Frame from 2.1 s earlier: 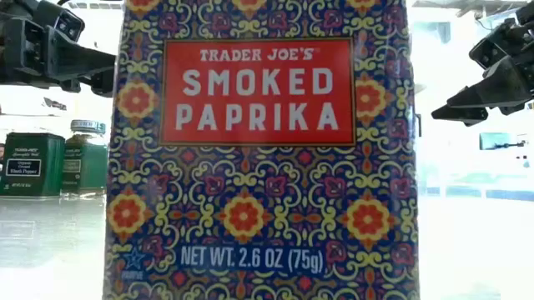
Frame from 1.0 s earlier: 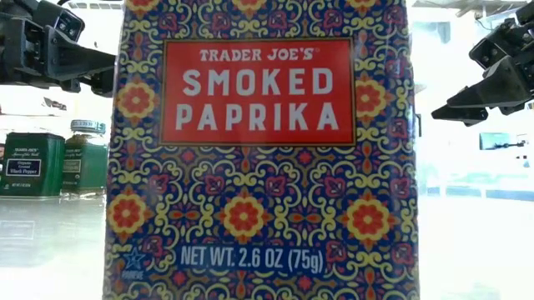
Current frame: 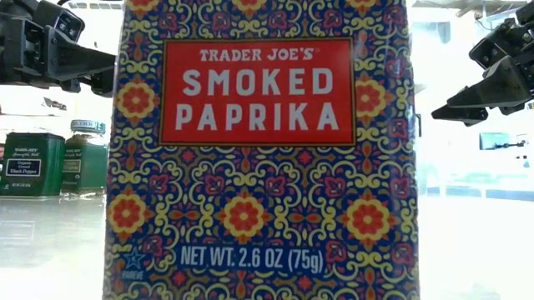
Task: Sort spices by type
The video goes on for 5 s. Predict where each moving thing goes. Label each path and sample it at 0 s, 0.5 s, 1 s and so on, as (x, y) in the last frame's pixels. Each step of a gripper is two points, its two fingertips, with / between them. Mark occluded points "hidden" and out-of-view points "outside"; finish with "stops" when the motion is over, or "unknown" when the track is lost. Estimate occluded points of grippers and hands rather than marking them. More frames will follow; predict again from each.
green black pepper tin: (32, 165) (32, 165) (32, 165) (32, 165) (32, 165) (32, 165) (32, 165) (32, 165) (29, 165) (21, 165) (20, 165)
robot's left gripper: (145, 77)/(121, 63) (145, 77)/(121, 63) (145, 78)/(121, 63) (145, 85)/(127, 55) (146, 86)/(131, 57) (145, 89)/(134, 64) (147, 74)/(118, 62) (119, 109)/(76, 101) (118, 123)/(76, 117) (106, 140)/(64, 135) (114, 140)/(73, 136)

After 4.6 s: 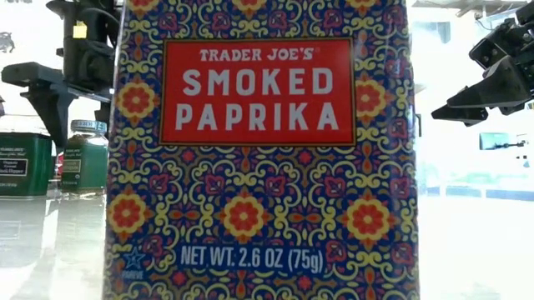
robot's left gripper: (108, 140)/(67, 136) (114, 140)/(73, 136) (106, 139)/(80, 136) (104, 139)/(82, 136) (104, 139)/(92, 135) (144, 83)/(141, 73) (221, 57)/(221, 46) (245, 102)/(244, 95) (241, 129)/(239, 125) (245, 130)/(242, 125) (247, 131)/(246, 127)

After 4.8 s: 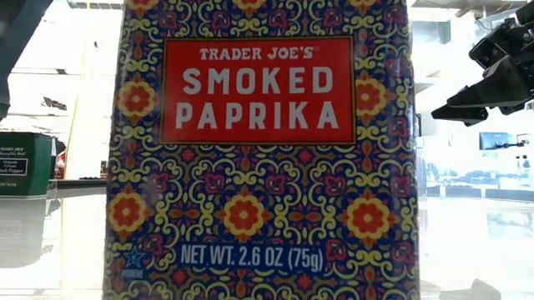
robot's left gripper: (248, 131)/(246, 126) (247, 132)/(246, 127) (244, 132)/(242, 129) (243, 133)/(242, 129) (236, 143)/(235, 141) (240, 140)/(239, 137) (244, 140)/(241, 137) (243, 140)/(242, 137) (244, 140)/(241, 137) (245, 123)/(243, 117) (242, 94)/(240, 85)

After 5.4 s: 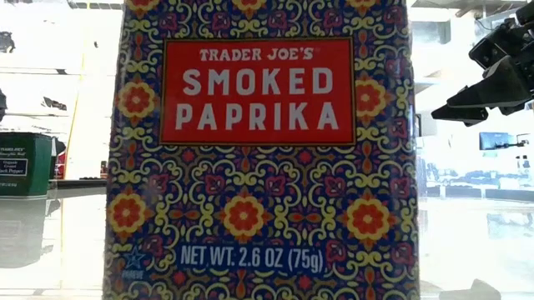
robot's left gripper: (222, 59)/(220, 47) (180, 65)/(177, 58) (174, 65)/(173, 59) (173, 69)/(176, 57) (181, 82)/(186, 71) (181, 87)/(187, 77) (180, 88)/(191, 73) (181, 88)/(191, 74) (177, 90)/(197, 75) (181, 86)/(200, 71) (177, 78)/(196, 67)

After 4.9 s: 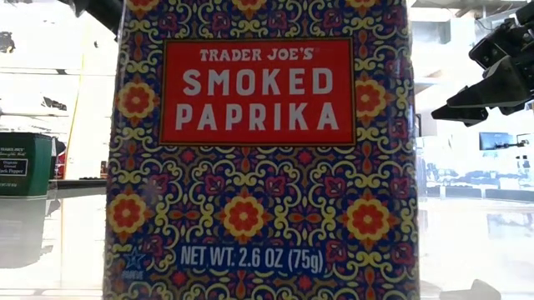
robot's left gripper: (179, 77)/(199, 63) (190, 88)/(188, 89) (179, 124)/(149, 128) (180, 140)/(150, 143) (180, 145)/(150, 149) (181, 147)/(149, 150) (177, 149)/(146, 151) (174, 156)/(144, 157) (177, 157)/(147, 158) (172, 157)/(152, 158) (173, 156)/(155, 157)

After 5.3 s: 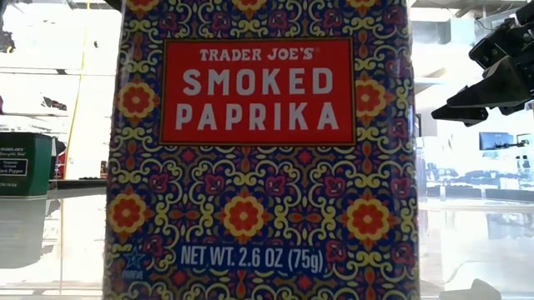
robot's left gripper: (177, 139)/(160, 141) (218, 88)/(210, 95) (268, 80)/(266, 83) (266, 132)/(266, 132) (240, 145)/(238, 144) (245, 145)/(243, 144) (246, 152)/(244, 152) (246, 154)/(246, 154) (250, 153)/(251, 154) (253, 152)/(255, 153) (255, 151)/(257, 153)

